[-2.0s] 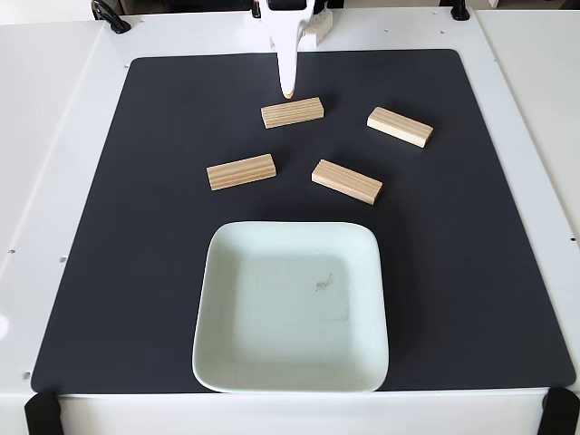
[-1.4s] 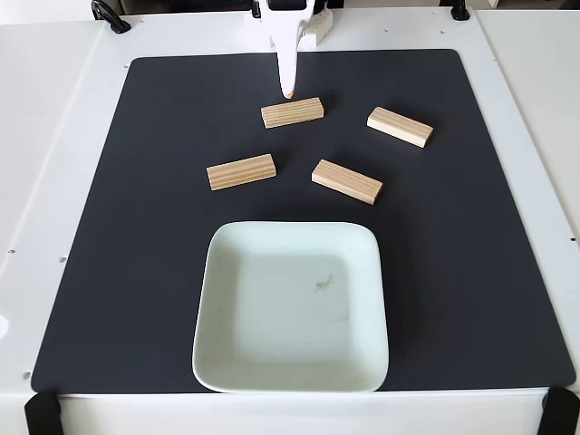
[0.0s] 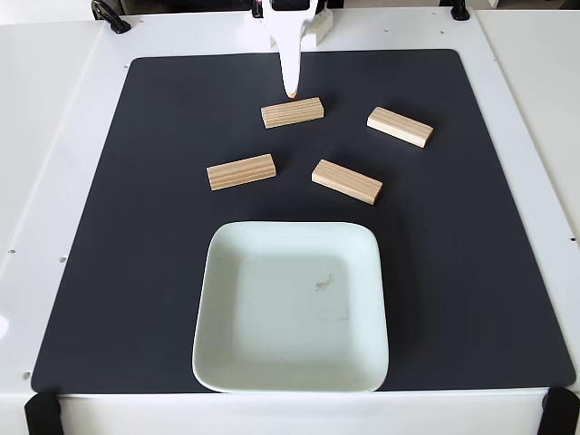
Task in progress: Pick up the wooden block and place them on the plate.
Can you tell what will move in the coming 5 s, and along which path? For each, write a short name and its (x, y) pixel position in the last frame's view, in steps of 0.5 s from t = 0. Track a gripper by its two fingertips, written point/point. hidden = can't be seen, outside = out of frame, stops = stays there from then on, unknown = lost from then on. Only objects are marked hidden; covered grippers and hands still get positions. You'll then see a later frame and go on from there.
gripper: (293, 101)/(293, 101) (351, 26)/(351, 26) outside (334, 28)/(335, 27) (346, 68)/(382, 48) (366, 116)/(410, 89) (387, 130)/(426, 101) (389, 141)/(426, 113) (390, 139)/(425, 110) (388, 137)/(396, 130) (402, 117)/(412, 111)

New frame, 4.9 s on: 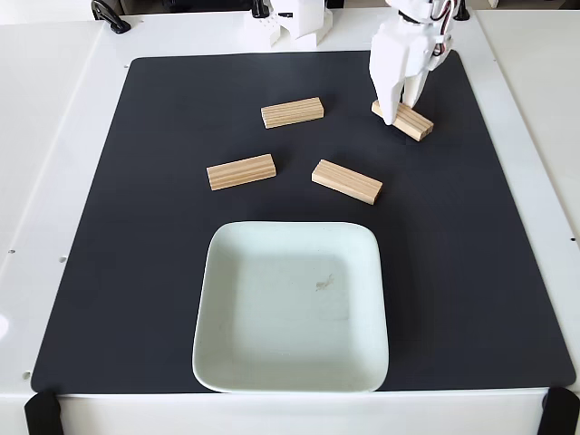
wooden block: (402, 121) hidden hidden hidden hidden (272, 303) (278, 306) (293, 308) (292, 314) stops
gripper: (392, 128)/(401, 122) (435, 10)/(454, 2) outside (323, 13)/outside (289, 276)/(289, 281) (283, 310)/(282, 316) (292, 311)/(291, 318) (307, 312)/(309, 330) (306, 301)/(311, 349) (307, 286)/(307, 286) (297, 154)/(297, 154)

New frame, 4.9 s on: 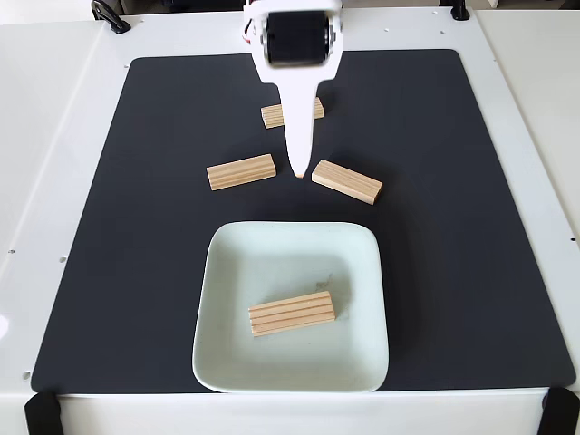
wooden block: (241, 172) (241, 172) (241, 172) (241, 172) (241, 172) (241, 169) (261, 128) (305, 135) (342, 193) (323, 261) (304, 329)
gripper: (300, 181)/(300, 181) (256, 118)/(256, 118) (207, 143)/(207, 144) (219, 145)/(233, 184) (229, 174)/(244, 213) (235, 177)/(238, 187) (240, 164)/(242, 172) (318, 77)/(323, 75) (316, 231)/(319, 232) (284, 324)/(285, 328) (281, 308)/(284, 333)

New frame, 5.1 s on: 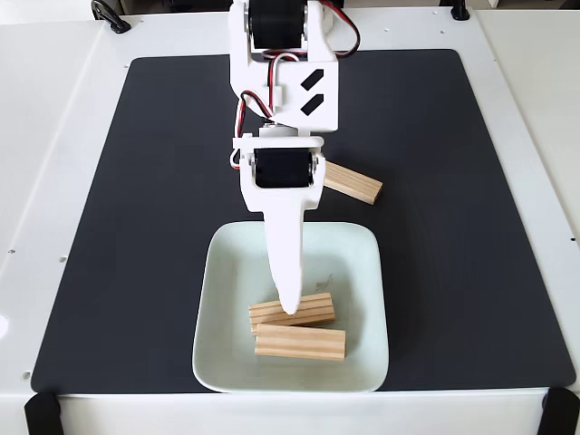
wooden block: hidden hidden (293, 112) (293, 112) (293, 112) (292, 111) (290, 110) (289, 109) (287, 109) (307, 147) (310, 224)
gripper: (282, 297)/(286, 325) (292, 237)/(291, 245) (319, 94)/(319, 94) (308, 78)/(308, 78) (290, 76)/(294, 79) (276, 84)/(294, 107) (278, 105)/(296, 128) (281, 110)/(287, 118) (280, 116)/(284, 123) (306, 139)/(308, 144) (311, 231)/(312, 239)

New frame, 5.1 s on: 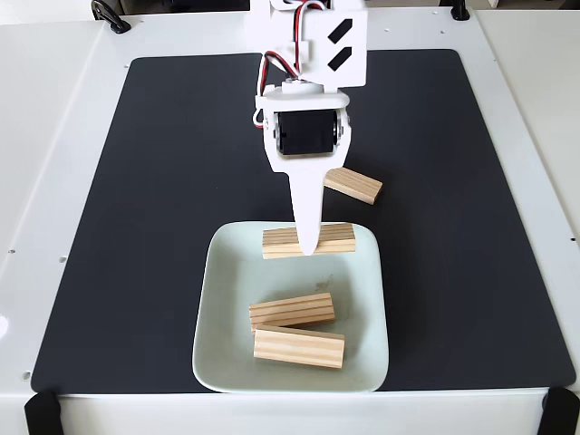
wooden block: (309, 241) (301, 264) (293, 264) stops
wooden block: (347, 181) (347, 181) (347, 181) (347, 181) (347, 181) (347, 181) (347, 181) (347, 181) (347, 180) (345, 171) (357, 126)
gripper: (307, 241)/(308, 249) (299, 250)/(300, 260) (291, 247)/(290, 295) (294, 234)/(294, 254) (354, 149)/(354, 150) (374, 144)/(374, 144) (341, 155)/(340, 156) (351, 154)/(336, 178) (356, 174)/(340, 199) (349, 181)/(340, 193) (361, 137)/(357, 144)

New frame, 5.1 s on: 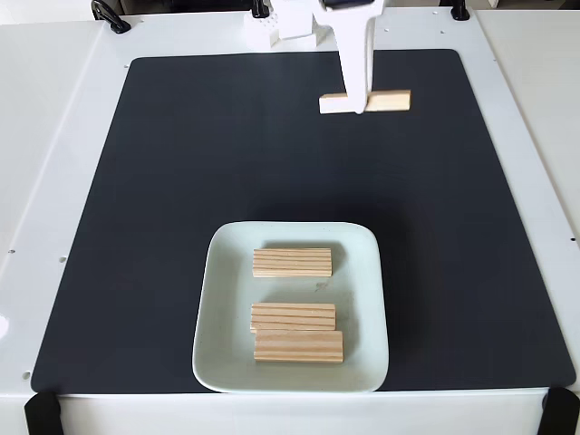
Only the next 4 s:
wooden block: (365, 101) (321, 145) (285, 194) (284, 252) (290, 266) (287, 285) stops
gripper: (362, 112)/(360, 115) (305, 41)/(306, 30) (284, 229)/(283, 232) (281, 255)/(280, 262) (288, 251)/(287, 278) (287, 235)/(286, 270) (304, 155)/(304, 156) (320, 56)/(320, 56) outside

